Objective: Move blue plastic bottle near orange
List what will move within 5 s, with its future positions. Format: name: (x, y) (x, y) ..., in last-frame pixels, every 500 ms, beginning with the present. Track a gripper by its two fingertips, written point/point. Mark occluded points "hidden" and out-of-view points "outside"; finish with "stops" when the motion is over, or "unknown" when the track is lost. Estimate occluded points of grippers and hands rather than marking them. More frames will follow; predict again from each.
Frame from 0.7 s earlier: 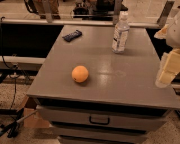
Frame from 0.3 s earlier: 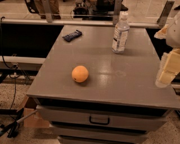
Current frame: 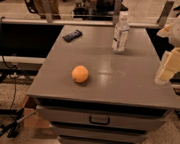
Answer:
clear plastic bottle with blue label: (121, 35) (121, 35) (121, 35) (121, 35) (121, 35) (121, 35) (121, 35) (121, 35) (117, 35) (108, 37) (84, 51)
robot gripper with cream fingers: (159, 82)/(158, 34) (160, 69)/(174, 26) (157, 60)/(179, 22) (153, 52)/(179, 19) (145, 49)/(174, 17) (134, 49)/(159, 22) (123, 50)/(145, 28) (114, 49)/(135, 28) (110, 42)/(125, 27) (109, 34)/(117, 26) (115, 30)/(116, 27)

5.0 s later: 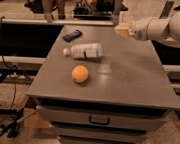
clear plastic bottle with blue label: (84, 51) (84, 54) (84, 56) (84, 56) (84, 56) (84, 56) (84, 56) (84, 57) (84, 57) (84, 58) (84, 59)
robot gripper with cream fingers: (115, 30)/(116, 27) (113, 30)/(114, 28) (110, 35)/(111, 33) (105, 44)/(109, 36) (100, 44)/(103, 39) (95, 43)/(97, 41) (91, 45)/(92, 43) (87, 47)/(88, 45) (85, 48)/(86, 46) (85, 49)/(86, 47) (85, 51)/(86, 48)

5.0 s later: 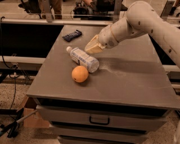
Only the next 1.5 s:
robot gripper with cream fingers: (85, 51)/(86, 48) (92, 37)/(94, 35) (102, 27)/(103, 25) (109, 22)/(109, 19)

